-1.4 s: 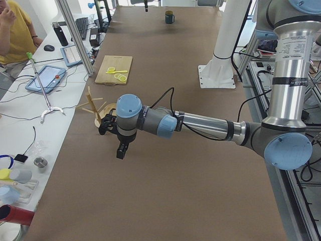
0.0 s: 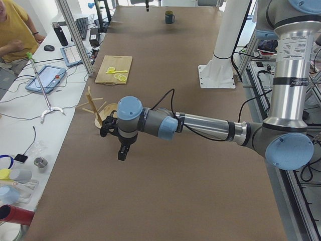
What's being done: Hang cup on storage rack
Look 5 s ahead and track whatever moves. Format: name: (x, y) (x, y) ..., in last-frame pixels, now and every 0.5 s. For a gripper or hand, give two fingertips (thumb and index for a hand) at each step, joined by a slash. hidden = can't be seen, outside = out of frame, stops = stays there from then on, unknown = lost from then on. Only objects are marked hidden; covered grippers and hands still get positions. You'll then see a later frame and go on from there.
human hand on the left: (20, 42)/(24, 46) (16, 51)/(19, 56) (12, 61)/(15, 65) (10, 68)/(12, 72) outside outside outside outside outside outside outside
human hand on the right: (39, 41)/(44, 40) (39, 42)/(44, 41) (38, 43)/(43, 42) (38, 44)/(43, 42) (39, 42)/(44, 41) (39, 41)/(44, 39) (38, 43)/(43, 42) (37, 45)/(41, 44) (36, 47)/(40, 46) (38, 44)/(43, 42) (40, 41)/(44, 40)
robot's left gripper: (124, 157)/(130, 141) (124, 158)/(131, 142) (124, 158)/(131, 142) (122, 155)/(129, 139) stops
robot's right gripper: (148, 11)/(147, 7) (151, 10)/(150, 6) (158, 11)/(157, 6) (163, 8)/(162, 4) (167, 9)/(166, 4) (169, 10)/(168, 6) (169, 11)/(168, 8) (168, 12)/(168, 8) (168, 12)/(167, 9) (168, 13)/(167, 11) (167, 12)/(167, 12)

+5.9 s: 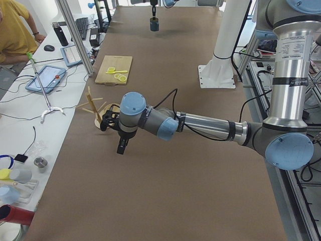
dark teal cup with yellow interior: (154, 25) (154, 42) (154, 58) (159, 63) (165, 69) stops
human hand on the left: outside outside outside outside outside (23, 37)/(28, 40) (10, 17)/(9, 15) (7, 10)/(5, 6) (8, 9)/(7, 6) (7, 8)/(8, 5) (7, 9)/(10, 5)
robot's left gripper: (121, 151)/(127, 135) (121, 148)/(128, 132) (122, 141)/(130, 127) (130, 121)/(138, 109) (142, 103)/(150, 94) (150, 87)/(157, 80) (152, 76)/(160, 68) (154, 72)/(163, 65) (163, 73)/(172, 68) (168, 75)/(178, 72) (166, 77)/(176, 73)
robot's right gripper: (154, 20)/(154, 20) (148, 40)/(148, 39) (153, 53)/(153, 53) (159, 60)/(159, 60) (163, 64)/(163, 64) (162, 65)/(163, 62) (153, 55)/(155, 51) (147, 46)/(149, 41) (143, 37)/(145, 33) (144, 34)/(146, 29) (145, 32)/(147, 28)

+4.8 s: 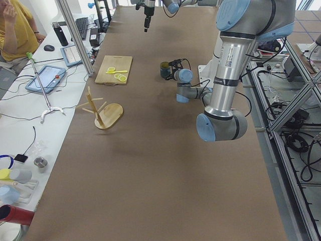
dark teal cup with yellow interior: (165, 69) (165, 69) (165, 69) (165, 69) (165, 69) (165, 69) (163, 67) (160, 65) (150, 65) (134, 68) (119, 69)
human hand on the left: (6, 8)/(9, 4) (9, 11)/(11, 7) (12, 14)/(13, 10) (16, 19)/(18, 16) (23, 28)/(27, 29) (30, 39)/(34, 43) (32, 42)/(36, 45) (35, 44)/(38, 47) stops
human hand on the right: (40, 41)/(45, 39) (40, 41)/(45, 39) (40, 41)/(45, 39) (40, 41)/(45, 39) (40, 41)/(45, 39) (40, 40)/(45, 38) (42, 32)/(47, 31) (43, 24)/(48, 24) (40, 23)/(46, 23) (35, 25)/(41, 26) (33, 27)/(39, 27)
robot's left gripper: (167, 77)/(177, 73) (166, 76)/(175, 73) (165, 76)/(174, 72) (166, 76)/(175, 73) (167, 76)/(175, 72) (166, 75)/(174, 72) (167, 74)/(171, 72) (166, 70)/(168, 69) (157, 68)/(159, 66) (142, 69)/(142, 66) (131, 68)/(130, 65)
robot's right gripper: (144, 33)/(146, 29) (145, 30)/(146, 26) (146, 28)/(147, 23) (147, 26)/(148, 22) (147, 26)/(148, 22) (147, 26)/(148, 22) (147, 27)/(148, 22) (147, 26)/(148, 22) (148, 26)/(149, 22) (148, 26)/(150, 21) (151, 25)/(151, 20)

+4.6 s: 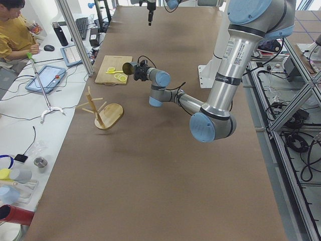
dark teal cup with yellow interior: (129, 68) (116, 69) (102, 70) (97, 72) (91, 75) (86, 78) (86, 82) (86, 86) (87, 89) (88, 91) (89, 92)
human hand on the right: (33, 26)/(40, 27) (32, 28)/(39, 28) (32, 29)/(39, 28) (36, 23)/(42, 22) (39, 17)/(46, 17) (43, 11)/(49, 12) (49, 10)/(54, 11) (56, 10)/(60, 11) (57, 14)/(60, 15) (49, 27)/(52, 27) (40, 41)/(44, 39)
robot's left gripper: (138, 70)/(139, 67) (126, 67)/(126, 64) (110, 67)/(108, 64) (99, 67)/(97, 65) (93, 71)/(90, 70) (92, 74)/(89, 73) (92, 82)/(89, 81) (92, 85)/(89, 85) (93, 86)/(90, 85) (100, 86)/(87, 83) (106, 80)/(94, 74)
robot's right gripper: (149, 26)/(150, 21) (151, 23)/(151, 18) (151, 22)/(151, 17) (151, 22)/(150, 17) (151, 23)/(150, 17) (151, 22)/(150, 17) (150, 22)/(150, 17) (150, 23)/(149, 18) (150, 23)/(149, 18) (150, 23)/(149, 18) (149, 19)/(148, 14)

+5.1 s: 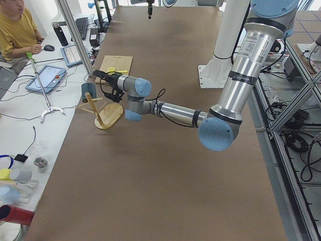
robot's left gripper: (106, 81)/(94, 74) (109, 100)/(101, 88) (111, 124)/(108, 107) (112, 152)/(116, 135) (122, 165)/(127, 147) (133, 161)/(137, 143) (152, 166)/(156, 148) (160, 169)/(165, 152) (159, 168)/(163, 151) (159, 159)/(161, 142) (158, 165)/(161, 148)
robot's right gripper: (149, 19)/(148, 14) (149, 16)/(149, 11) (148, 10)/(149, 5) (150, 4)/outside (157, 3)/outside (161, 3)/outside stops

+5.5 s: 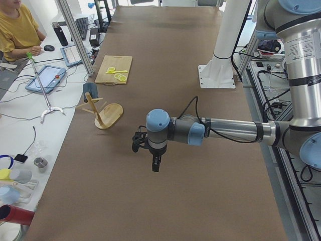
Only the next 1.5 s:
human hand on the left: (39, 47)/(42, 49) (36, 48)/(39, 51) (33, 49)/(36, 53) (30, 50)/(33, 54)
robot's left gripper: (156, 169)/(159, 152) (152, 163)/(155, 146) (150, 158)/(153, 142) (149, 157)/(153, 140)

